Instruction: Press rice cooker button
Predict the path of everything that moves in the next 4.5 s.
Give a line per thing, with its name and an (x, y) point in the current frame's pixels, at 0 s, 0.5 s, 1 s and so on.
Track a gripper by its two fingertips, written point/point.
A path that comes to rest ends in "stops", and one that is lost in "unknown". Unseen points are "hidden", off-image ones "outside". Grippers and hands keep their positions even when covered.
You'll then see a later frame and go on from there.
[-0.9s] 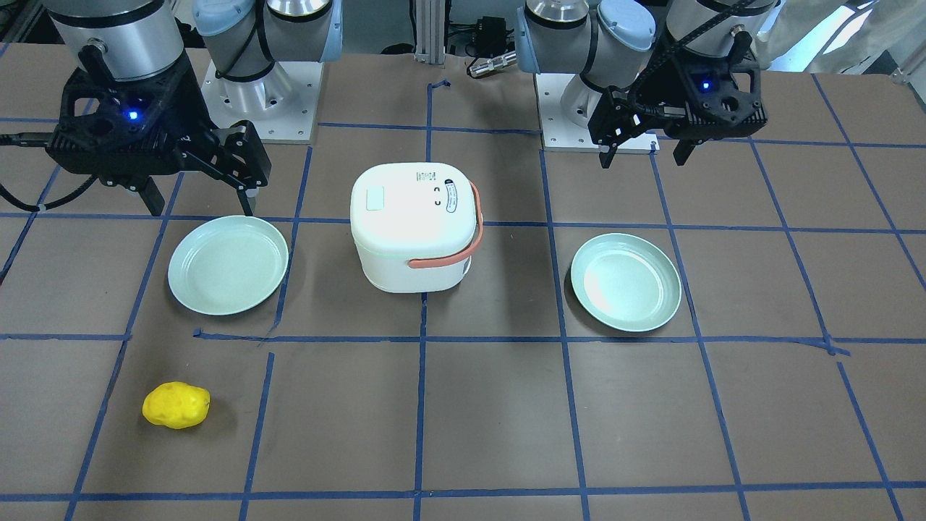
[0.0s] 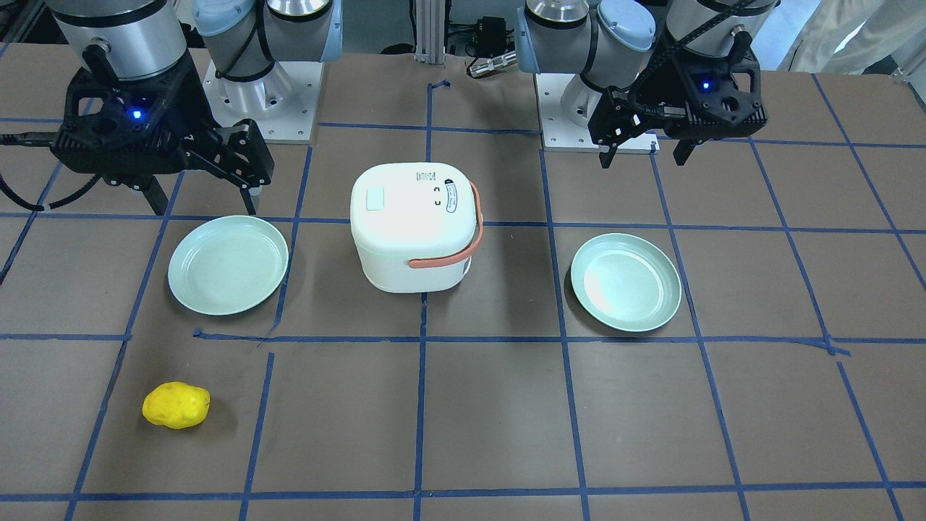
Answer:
white rice cooker lid: (414, 204) (414, 204) (414, 204) (414, 204) (415, 204) (416, 204) (417, 202) (423, 195) (443, 182) (463, 168)
robot's right gripper: (250, 210)/(166, 209) (250, 210)/(167, 209) (272, 209)/(198, 210) (321, 206)/(310, 206) (351, 199)/(351, 199) (365, 202)/(365, 202) (370, 202)/(365, 202) (370, 200)/(323, 200) (309, 203)/(234, 202) (247, 206)/(164, 204)

